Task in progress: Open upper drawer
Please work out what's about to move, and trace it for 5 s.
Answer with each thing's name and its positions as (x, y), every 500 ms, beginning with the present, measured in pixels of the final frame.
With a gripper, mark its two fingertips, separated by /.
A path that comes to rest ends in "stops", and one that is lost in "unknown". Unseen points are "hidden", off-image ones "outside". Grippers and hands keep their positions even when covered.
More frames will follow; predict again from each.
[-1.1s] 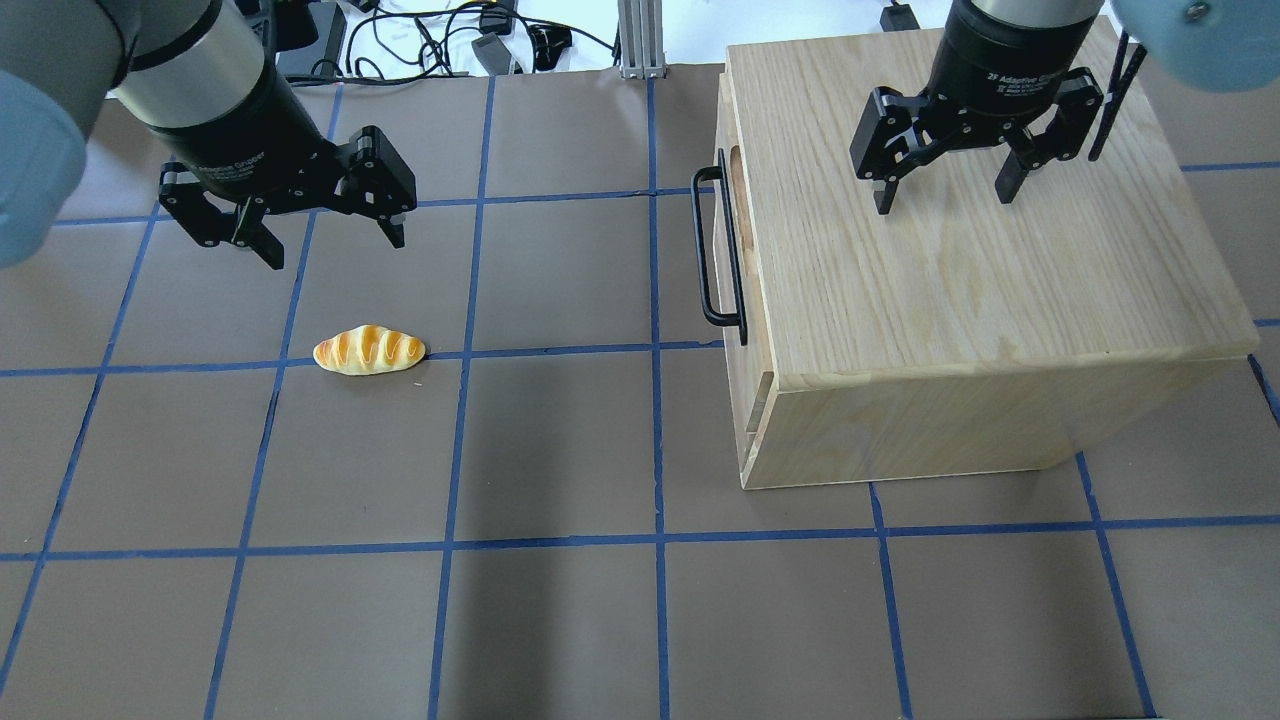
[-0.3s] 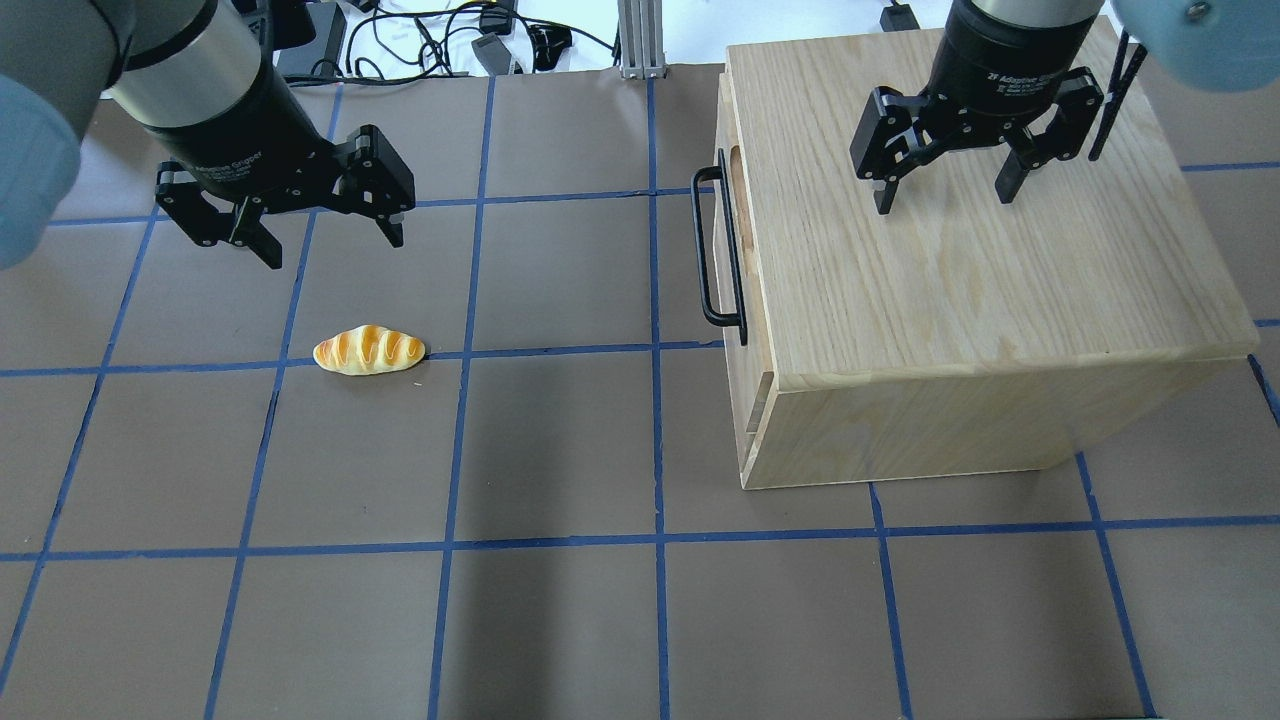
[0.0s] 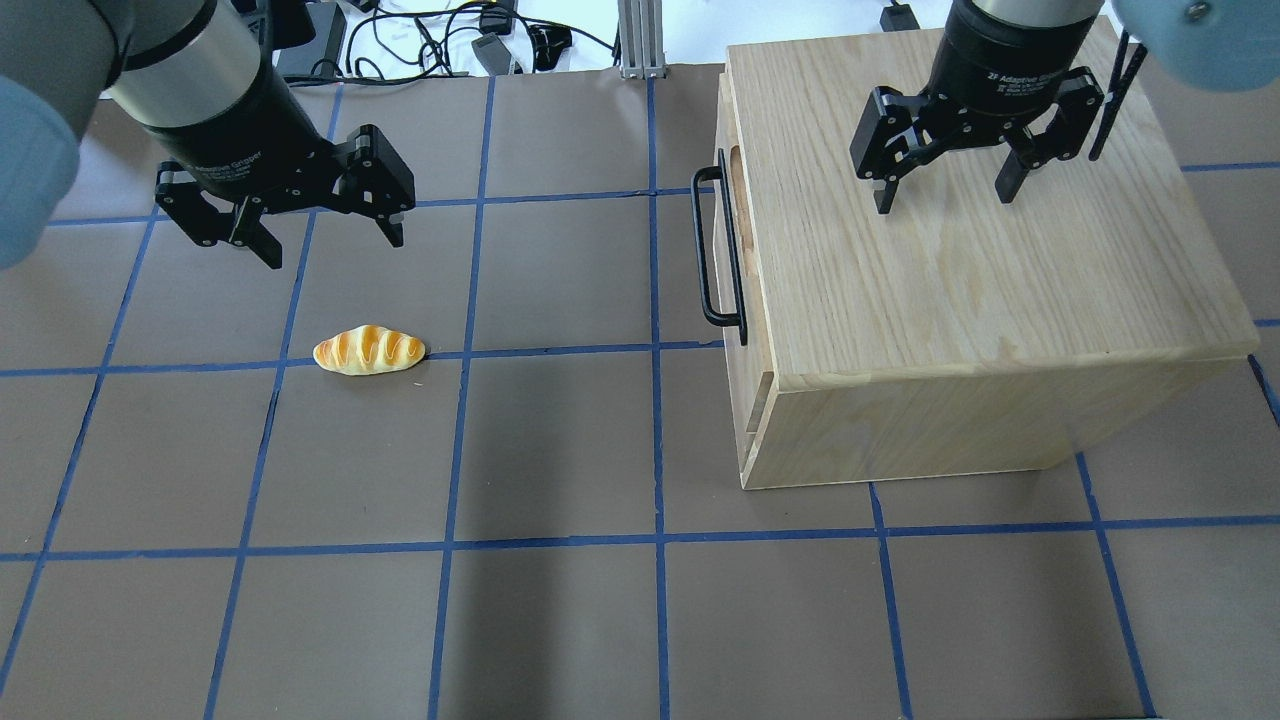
wooden drawer with black handle: (876, 250) (876, 250) (876, 250) (876, 250) (876, 250) (869, 250) (798, 254) (715, 259) (651, 263) (616, 266) (616, 266)
left gripper: (276, 266)/(396, 246) (304, 264)/(422, 246) (429, 254)/(535, 246) (577, 251)/(674, 241) (614, 254)/(708, 243) (616, 257)/(705, 246) (546, 242)/(632, 228) (463, 227)/(549, 213) (399, 223)/(486, 207) (345, 216)/(437, 199) (285, 206)/(393, 189)

